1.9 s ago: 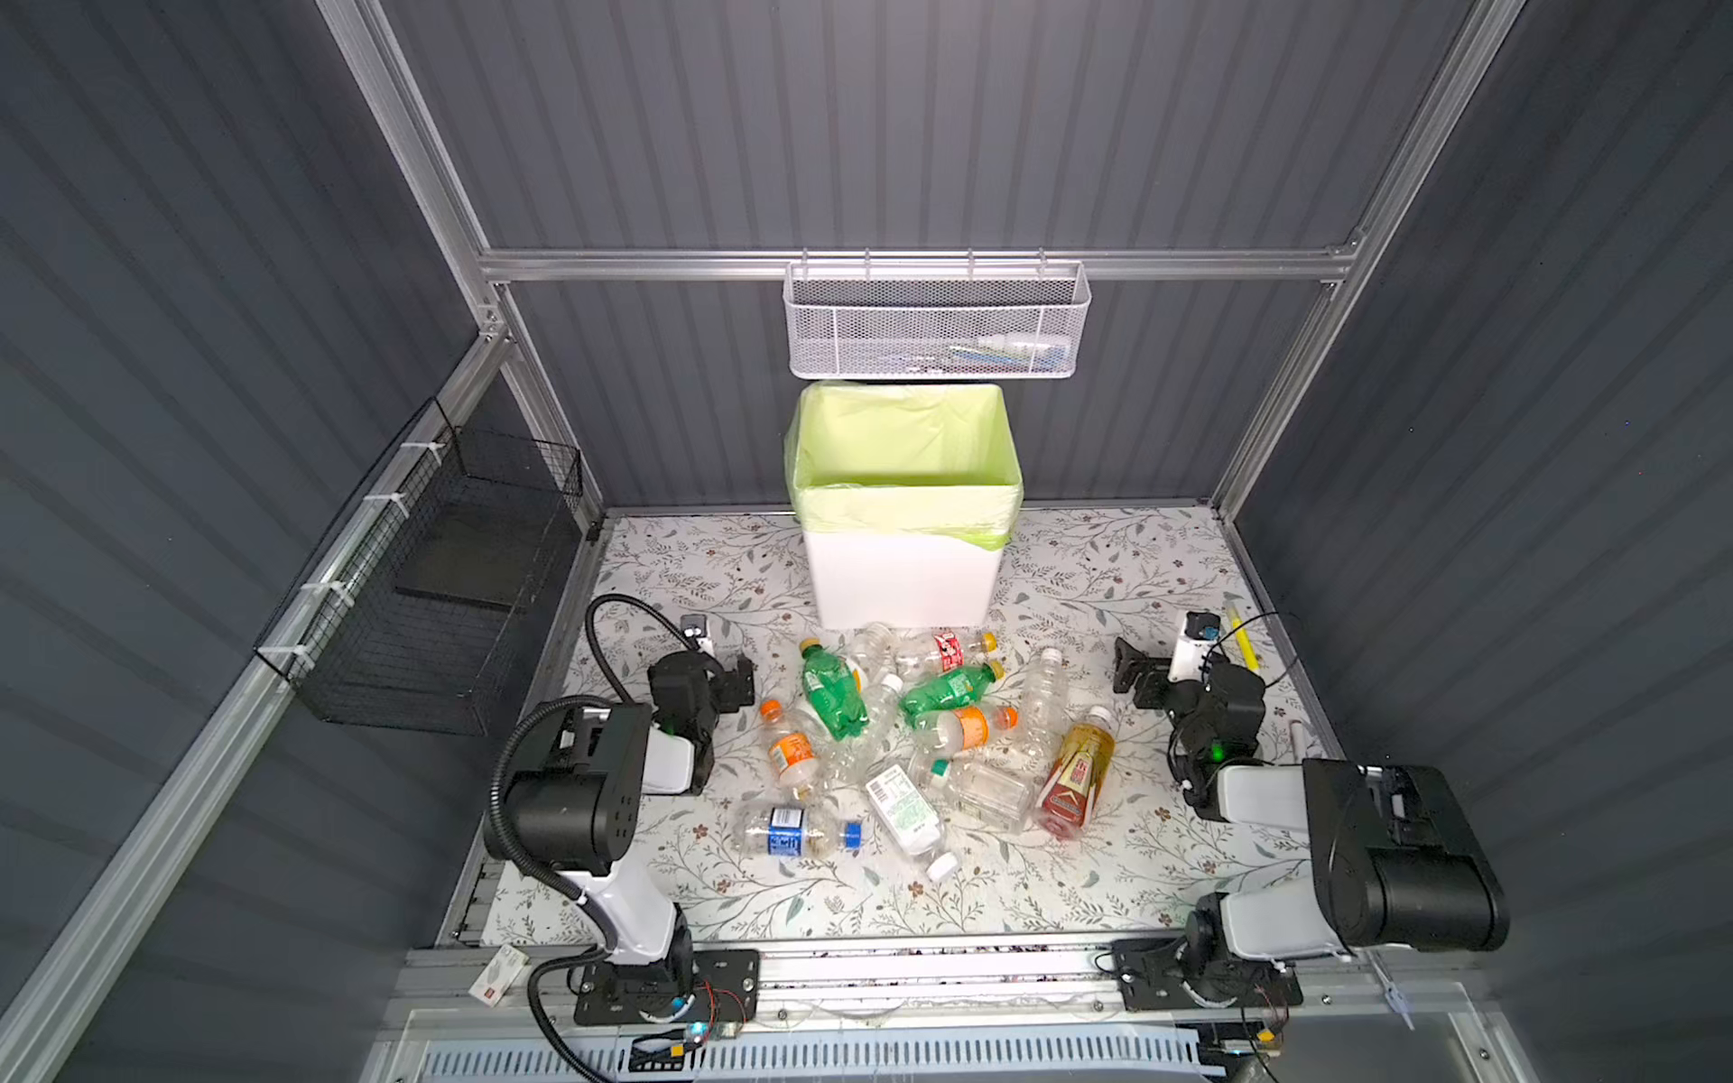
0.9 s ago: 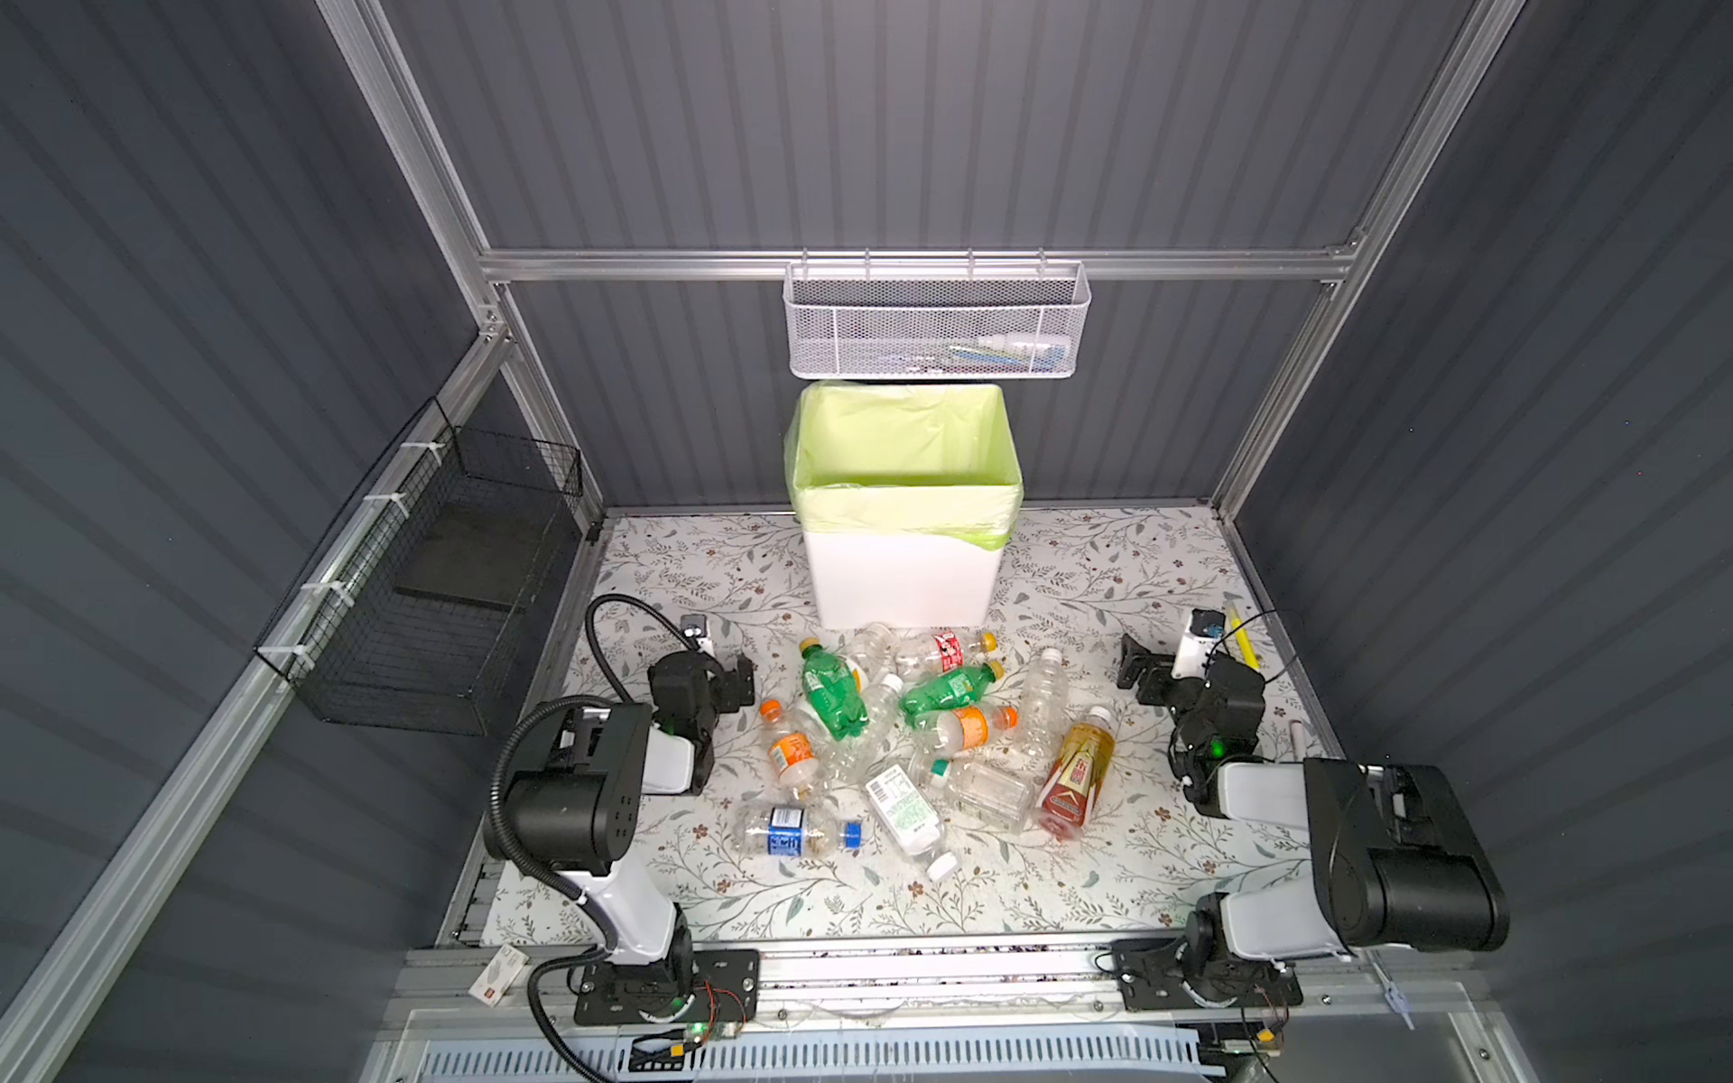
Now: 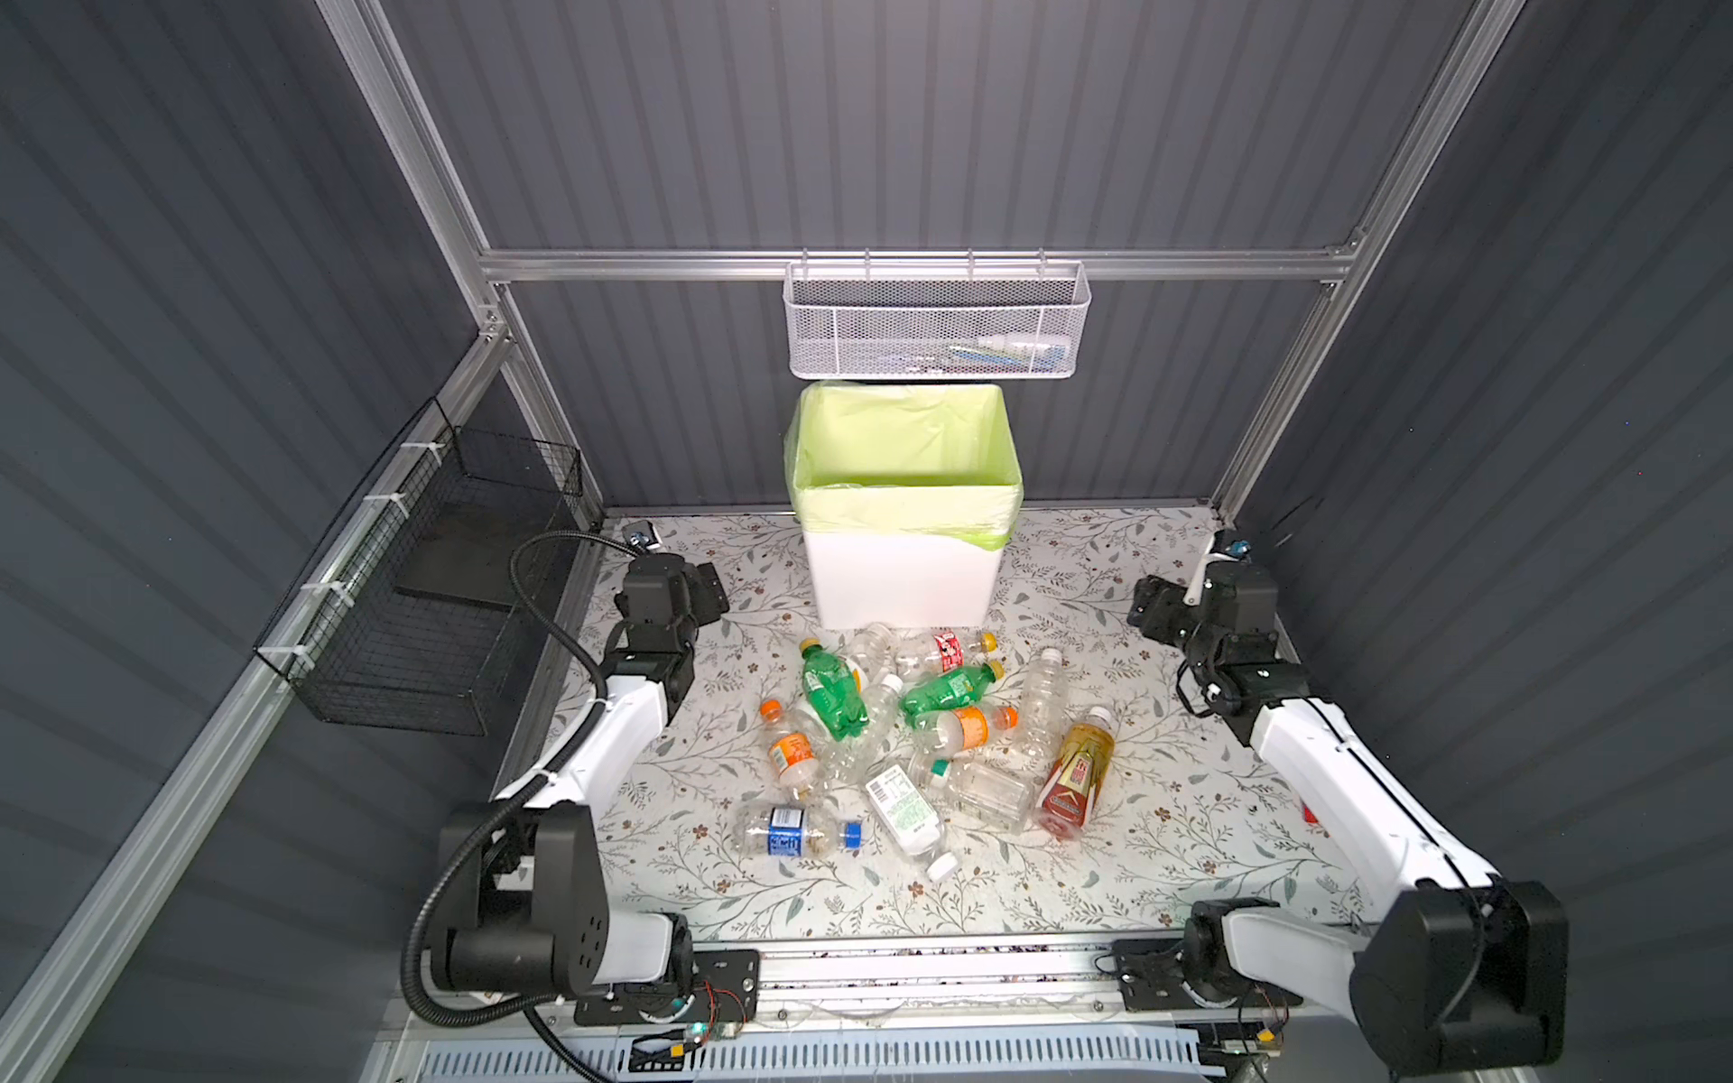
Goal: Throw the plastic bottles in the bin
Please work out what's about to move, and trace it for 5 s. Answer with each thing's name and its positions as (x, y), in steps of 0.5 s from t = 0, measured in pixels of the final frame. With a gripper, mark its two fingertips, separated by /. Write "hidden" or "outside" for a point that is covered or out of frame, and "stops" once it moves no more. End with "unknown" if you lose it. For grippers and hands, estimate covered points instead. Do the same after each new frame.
amber tea bottle with red label: (1075, 774) (1073, 777) (1080, 774) (1090, 776) (1091, 546) (1054, 415) (1139, 498) (1219, 538) (1228, 553) stops
left gripper: (712, 566)/(726, 604) (737, 609)/(753, 649) (750, 620)/(766, 661) (758, 624)/(774, 664) (772, 625)/(787, 668) (781, 617)/(794, 663) (798, 617)/(812, 663) stops
right gripper: (1143, 577)/(1129, 620) (1098, 696)/(1086, 742) (1067, 720)/(1056, 764) (1086, 732)/(1072, 773) (1081, 520)/(1070, 566) (1107, 393)/(1118, 447) (1130, 490)/(1132, 530) (1213, 541)/(1202, 569) (1254, 537)/(1249, 570) (1251, 529)/(1250, 567) (1243, 524)/(1244, 565)

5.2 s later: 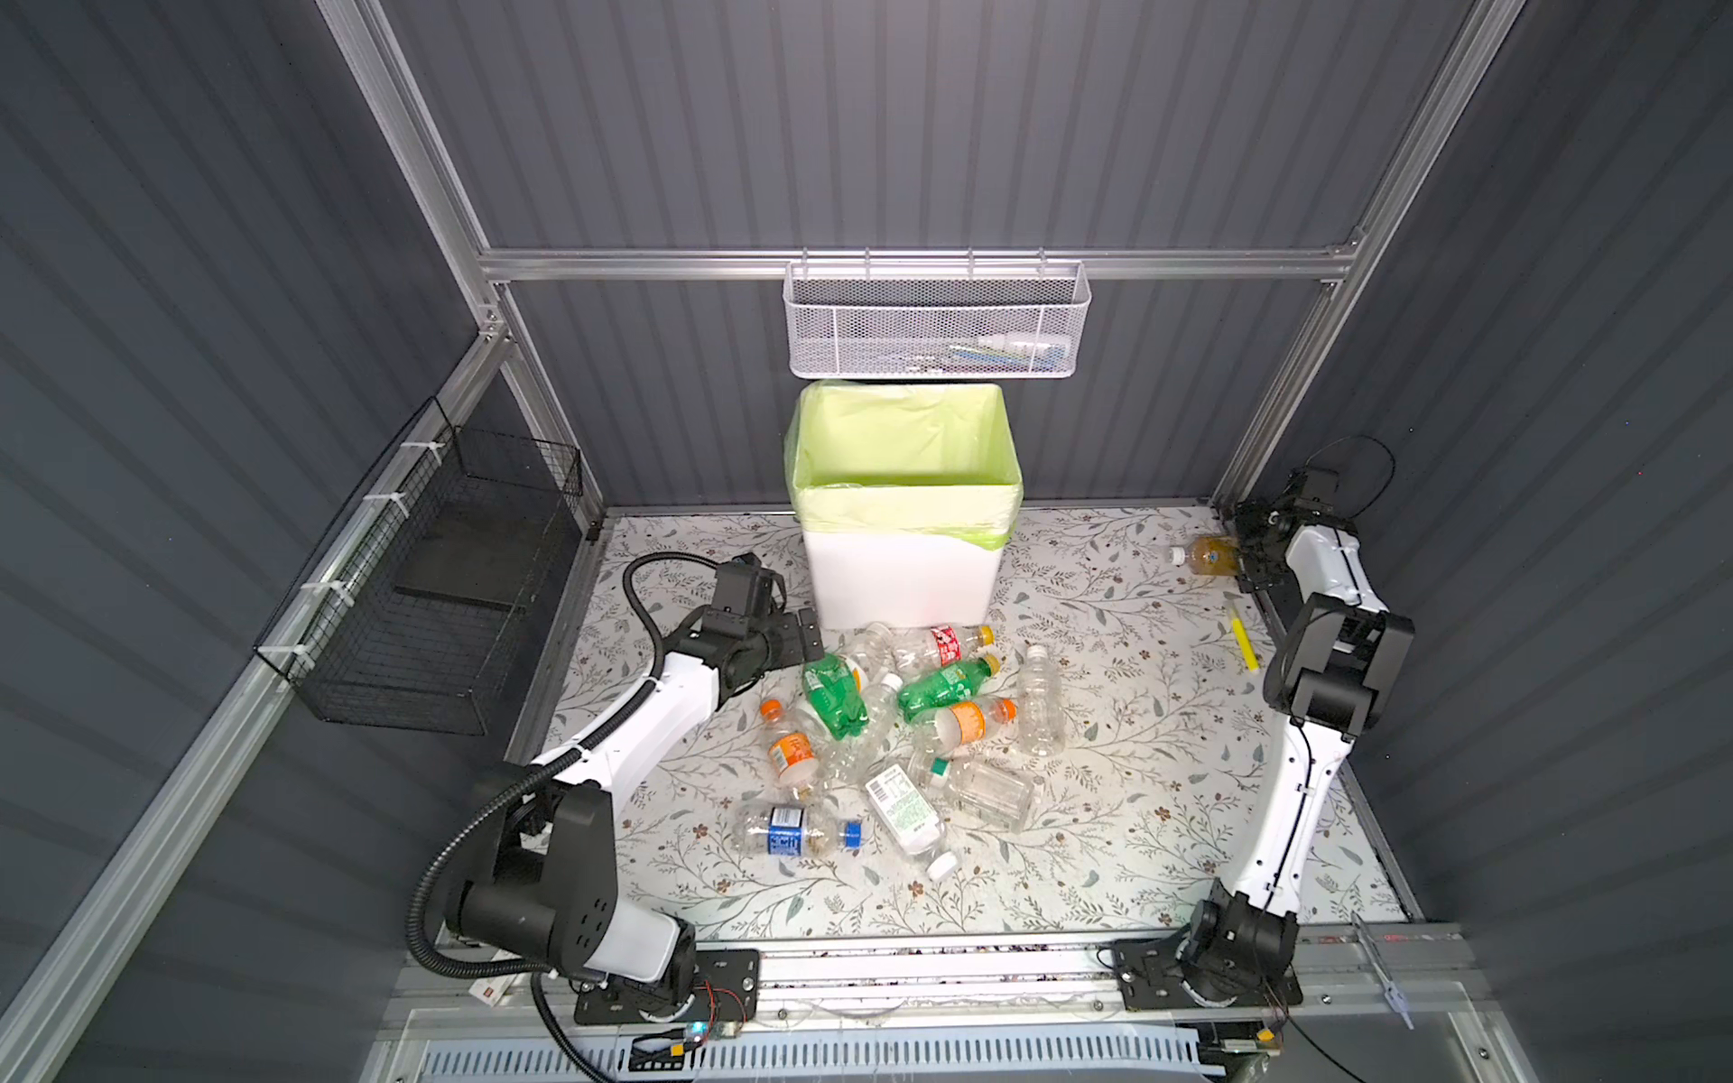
amber tea bottle with red label: (1227, 555) (1229, 555) (1237, 558) (1249, 556) (1222, 616) (1155, 615) (1129, 471) hidden hidden hidden hidden
left gripper: (810, 612)/(820, 655) (813, 615)/(824, 658) (815, 616)/(825, 660) (815, 619)/(823, 666) (816, 627)/(824, 673) (819, 638)/(824, 687) (820, 645)/(821, 696) (821, 646)/(826, 694) (823, 644)/(835, 685) stops
right gripper: (1240, 523)/(1243, 563) (1228, 526)/(1235, 571) (1228, 538)/(1238, 579) (1236, 543)/(1248, 583) (1216, 599)/(1219, 640) (1150, 600)/(1138, 636) (1126, 469)/(1108, 507) (1137, 504)/(1110, 543) (1141, 592)/(1116, 631) stops

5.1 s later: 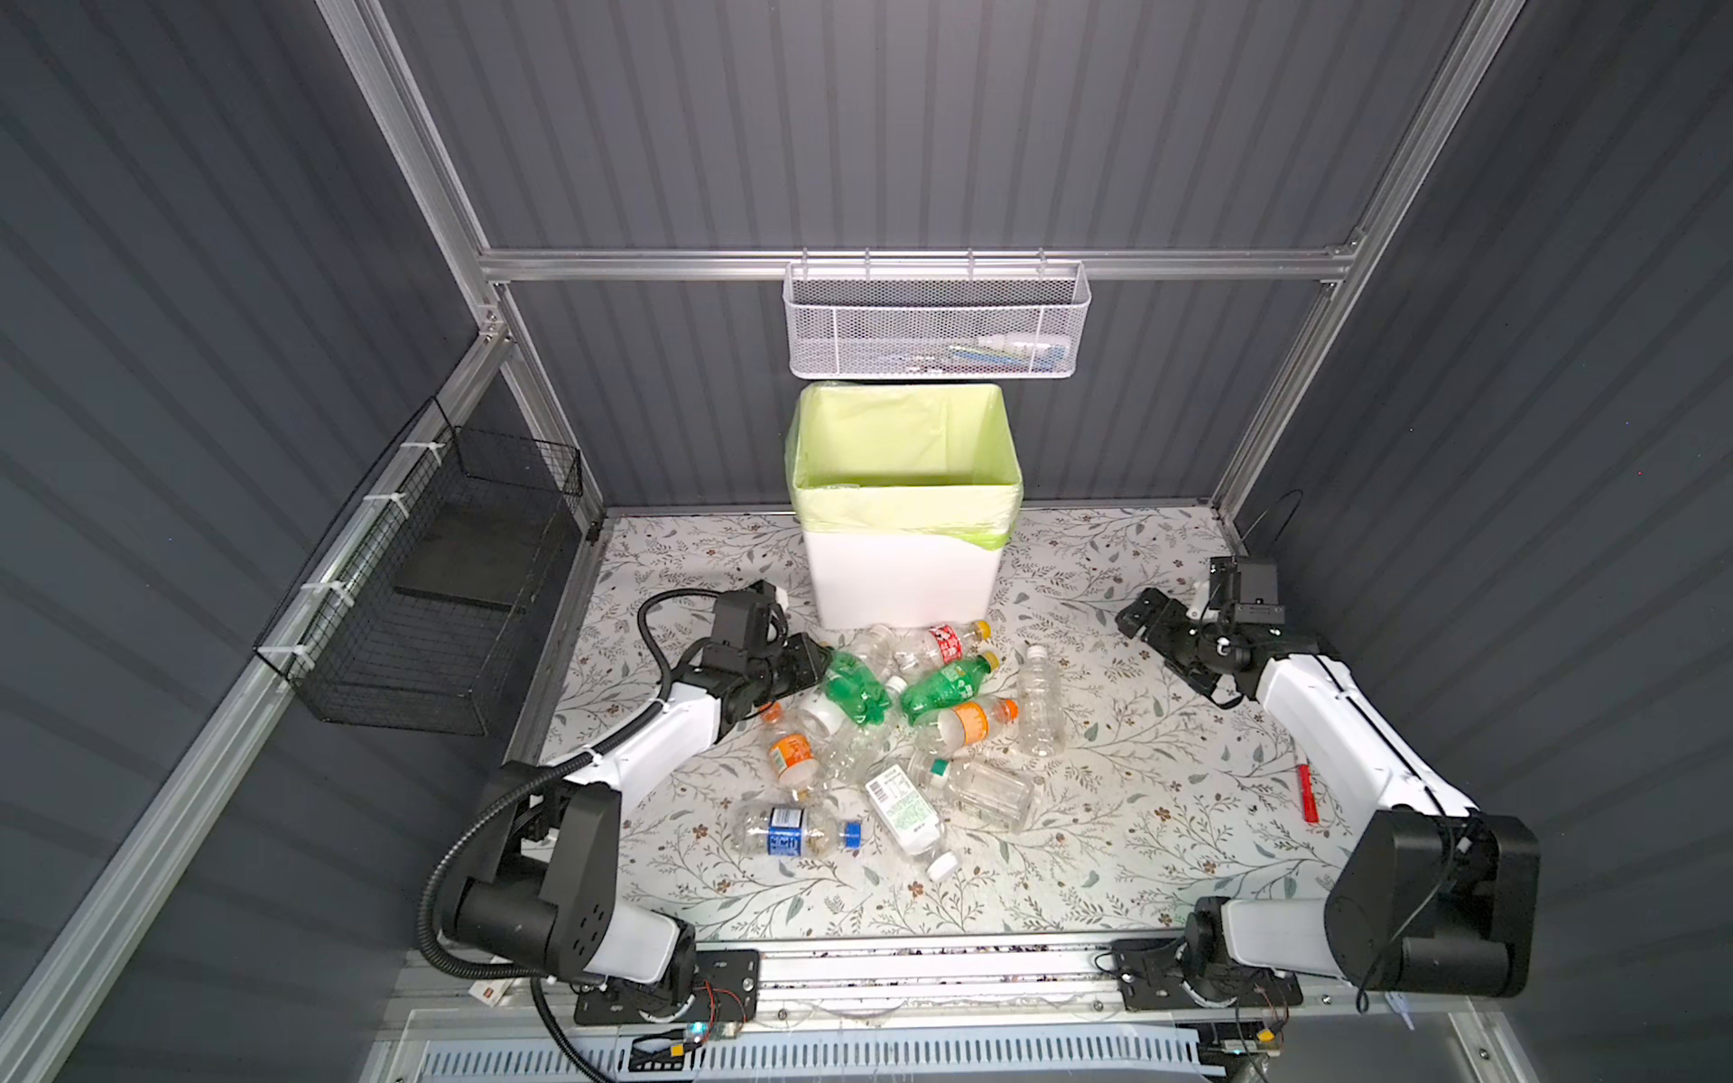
wide green soda bottle: (850, 685) (856, 684) (858, 685) (848, 686) (826, 687) (787, 709) (752, 625) (857, 475) hidden hidden hidden
left gripper: (812, 636)/(826, 674) (812, 640)/(825, 677) (821, 635)/(835, 673) (823, 630)/(835, 664) (811, 625)/(823, 653) (770, 642)/(783, 670) (736, 552)/(750, 588) (765, 348)/(774, 395) (768, 427)/(777, 473) (745, 601)/(758, 644) (750, 636)/(766, 674)
right gripper: (1145, 590)/(1118, 625) (1144, 594)/(1117, 629) (1139, 596)/(1111, 629) (1135, 597)/(1105, 629) (1132, 598)/(1102, 631) (1130, 599)/(1100, 632) (1122, 601)/(1092, 634) (1112, 603)/(1081, 635) (1082, 621)/(1056, 659) (1034, 650)/(1021, 696) (1029, 655)/(1021, 699)

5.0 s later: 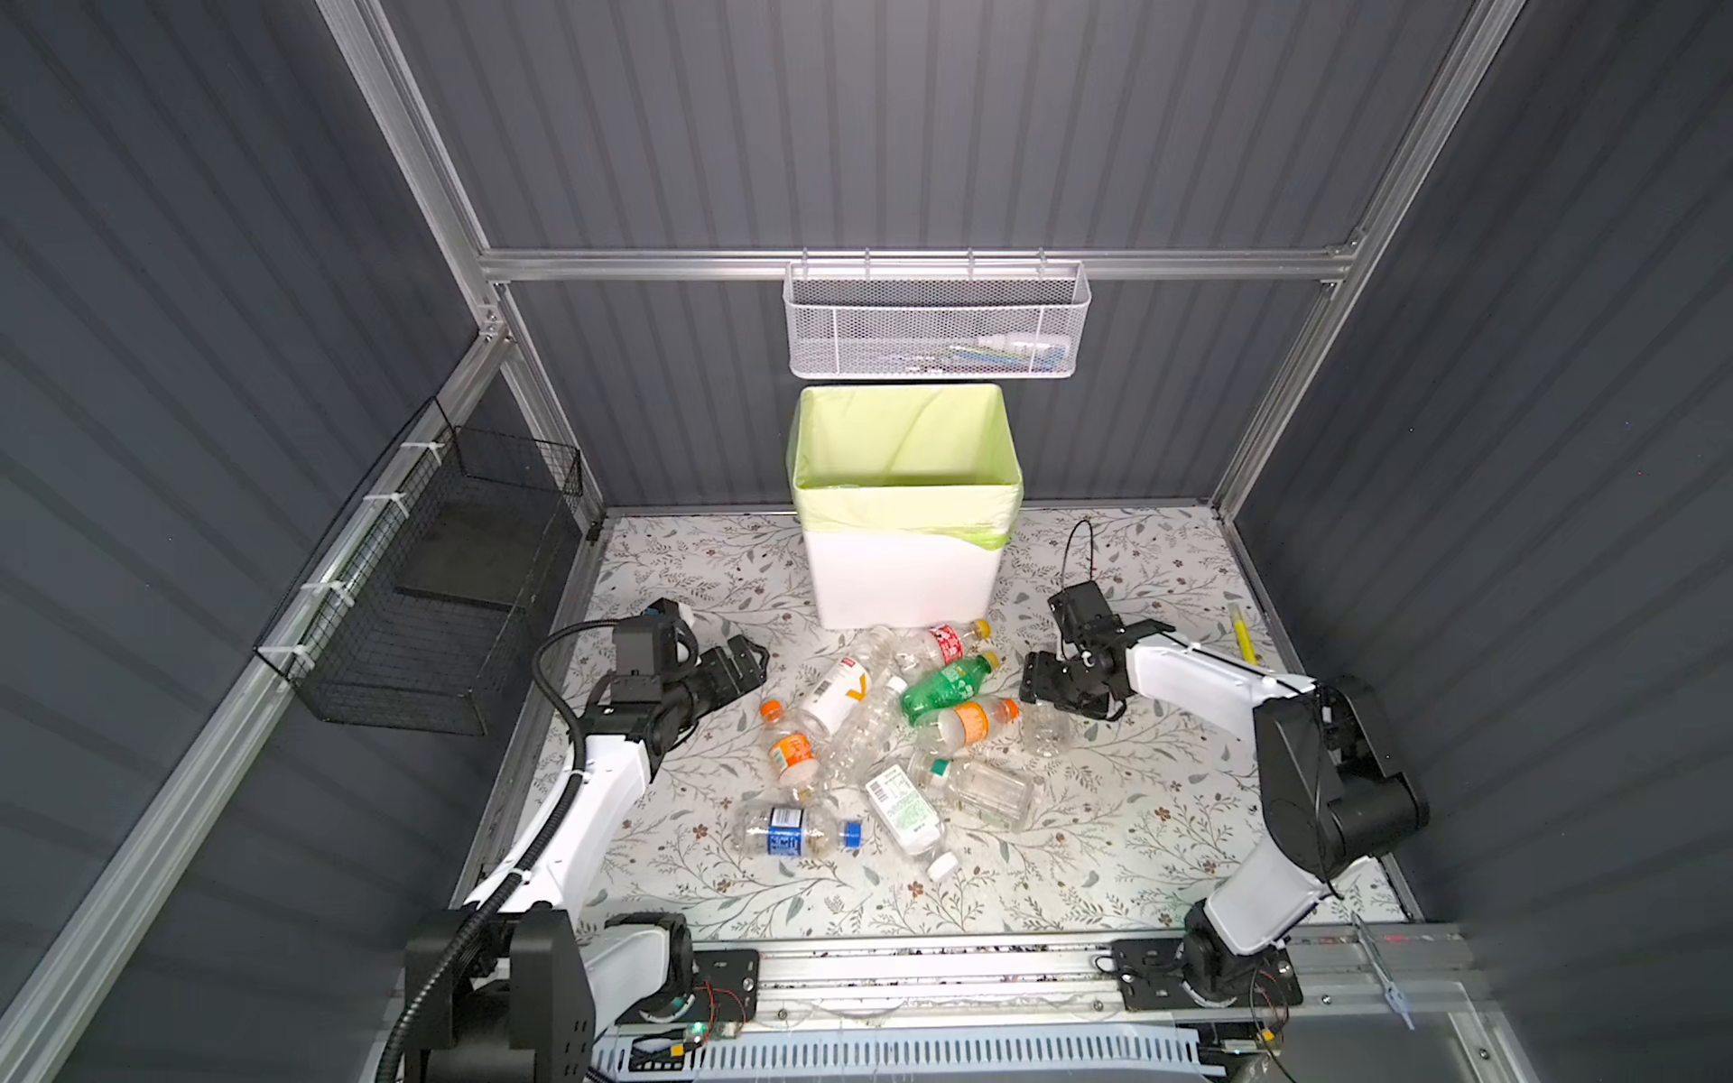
clear bottle with white cap: (1043, 704) (1062, 727) (1077, 684) (1075, 504) hidden hidden hidden hidden hidden hidden hidden
bottle with orange label and cap: (788, 747) (788, 747) (788, 747) (788, 747) (788, 747) (790, 748) (791, 757) (783, 759) (759, 728) (818, 472) hidden
left gripper: (750, 636)/(766, 674) (755, 639)/(771, 676) (760, 643)/(775, 679) (765, 655)/(779, 693) (771, 674)/(788, 712) (778, 691)/(797, 728) (783, 708)/(800, 743) (782, 708)/(798, 743) (759, 683)/(777, 718) (789, 406)/(786, 467) (780, 332)/(774, 390)
right gripper: (1029, 655)/(1021, 699) (1059, 672)/(1045, 714) (1081, 631)/(1063, 670) (1088, 453)/(1066, 486) (1111, 488)/(1082, 520) (1116, 575)/(1088, 609) (1117, 581)/(1088, 615) (1120, 590)/(1092, 623) stops

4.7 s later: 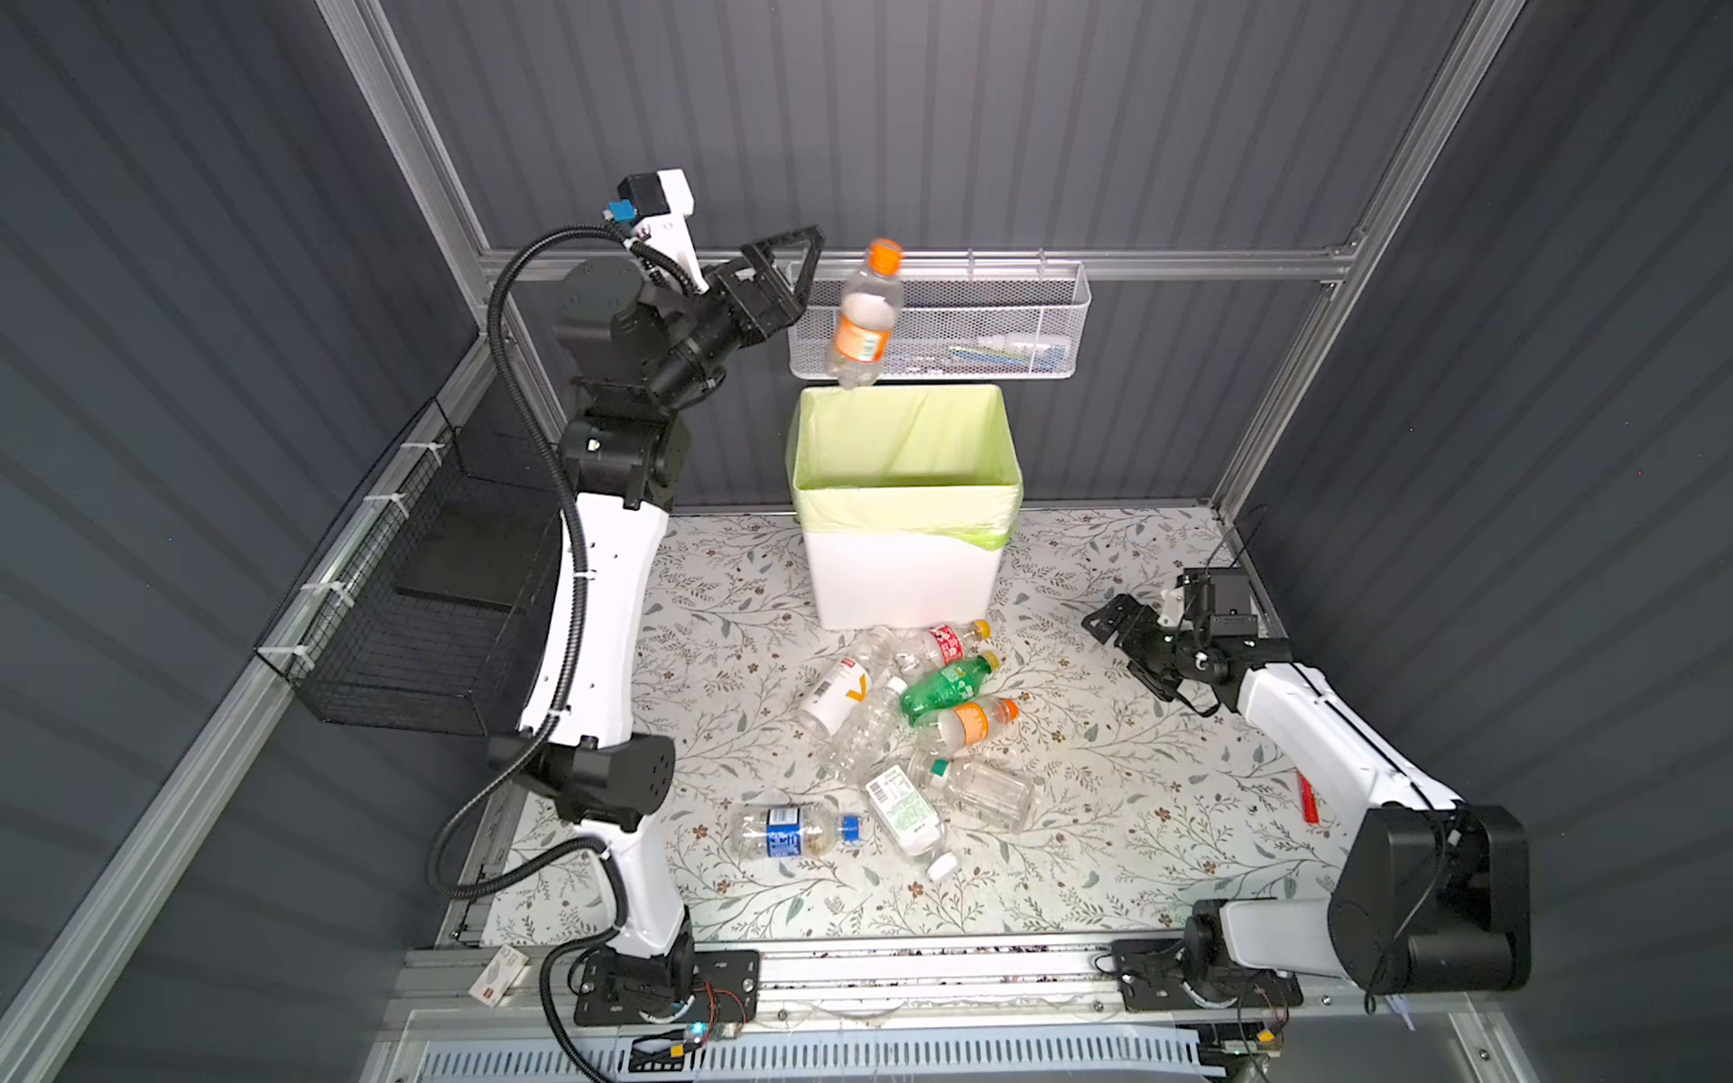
bottle with blue label and cap: (793, 828) (793, 834) (793, 832) (793, 831) (793, 831) (794, 827) (797, 815) (790, 751) (745, 704) (744, 581) hidden
left gripper: (818, 230)/(802, 309) (755, 401)/(755, 444) (798, 642)/(775, 684) (803, 789)/(756, 824) (811, 832)/(761, 859) (817, 844)/(767, 868) (819, 826)/(769, 854) (802, 775)/(764, 814) (766, 708)/(764, 756) (764, 575)/(770, 621) (782, 407)/(787, 468)

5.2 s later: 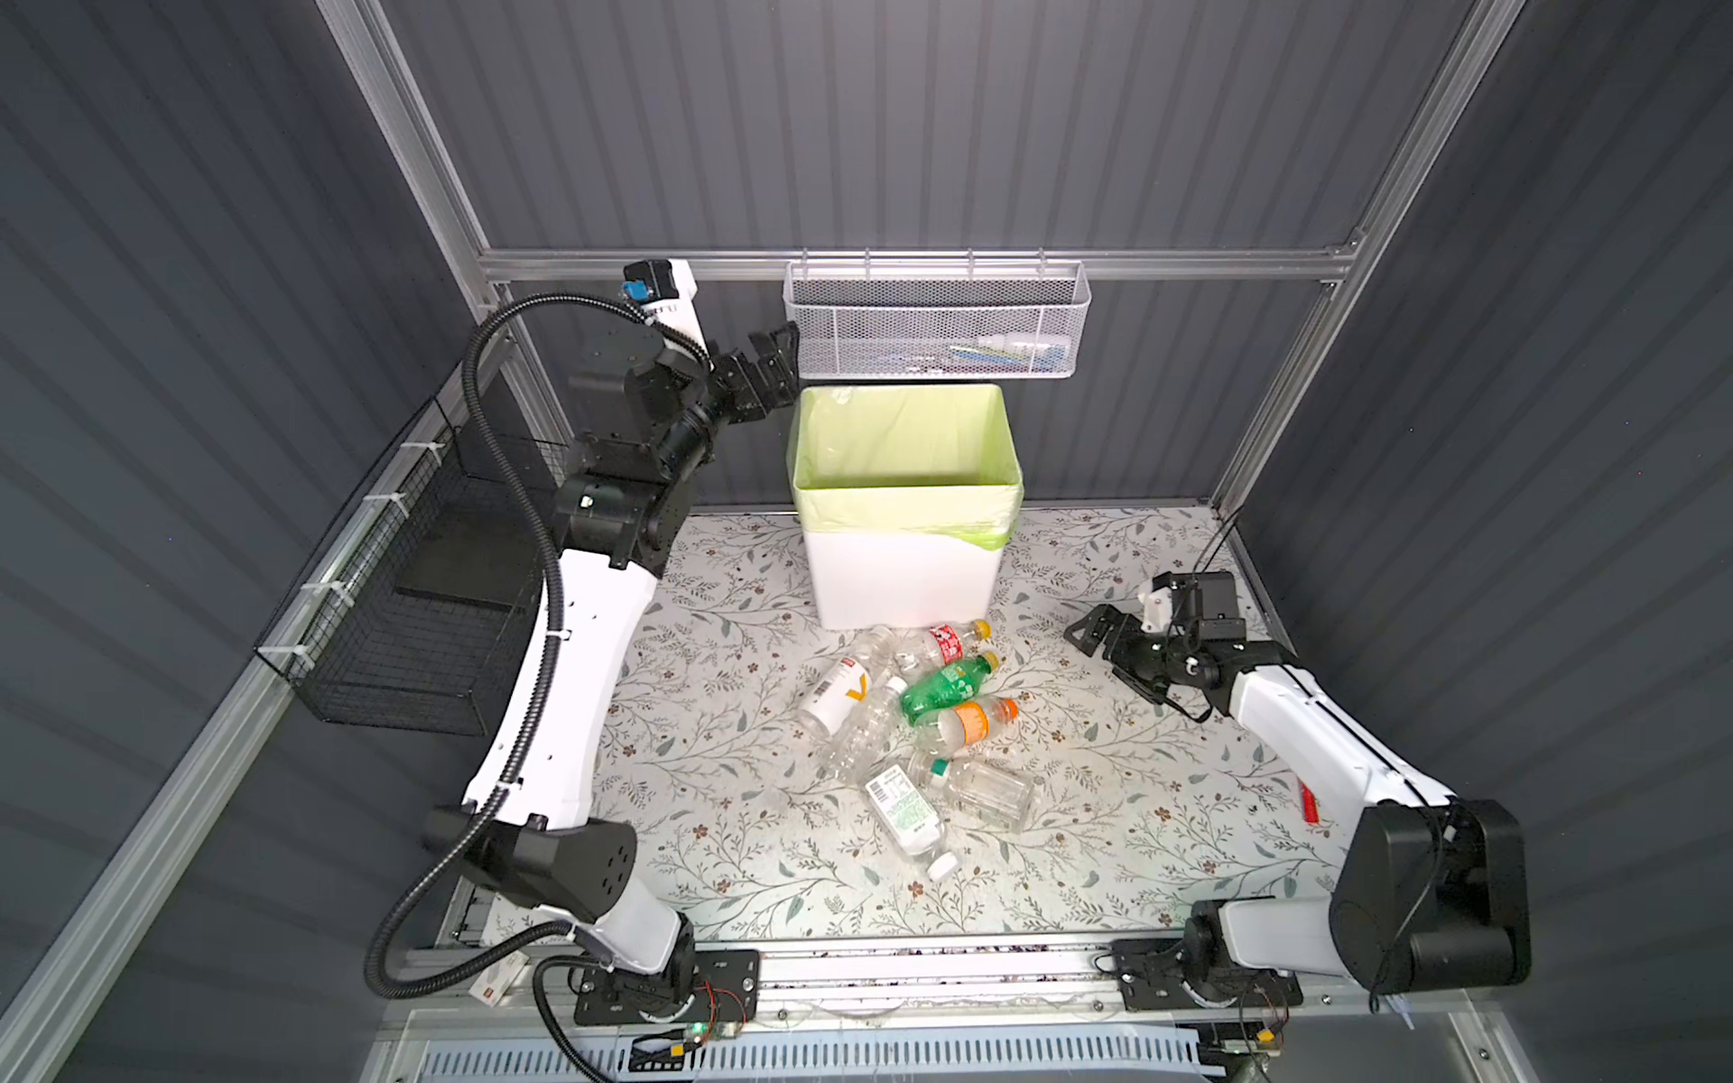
clear bottle with green cap: (986, 788) (986, 788) (986, 788) (988, 787) (1004, 775) (1052, 729) (1080, 667) (1092, 603) (978, 422) hidden hidden
left gripper: (793, 325)/(796, 395) (772, 512)/(781, 570) (771, 584)/(782, 638) (775, 589)/(786, 643) (780, 599)/(790, 652) (784, 607)/(793, 659) (790, 623)/(796, 673) (797, 643)/(801, 692) (825, 656)/(824, 704) (840, 666)/(837, 714) (853, 663)/(845, 709)
right gripper: (1099, 604)/(1064, 636) (1018, 672)/(1007, 712) (969, 751)/(984, 794) (956, 777)/(989, 815) (978, 777)/(1014, 815) (1034, 724)/(1045, 765) (1072, 651)/(1067, 691) (1093, 580)/(1081, 614) (1079, 403)/(1093, 442) (1129, 573)/(1107, 595) (1126, 596)/(1097, 620)

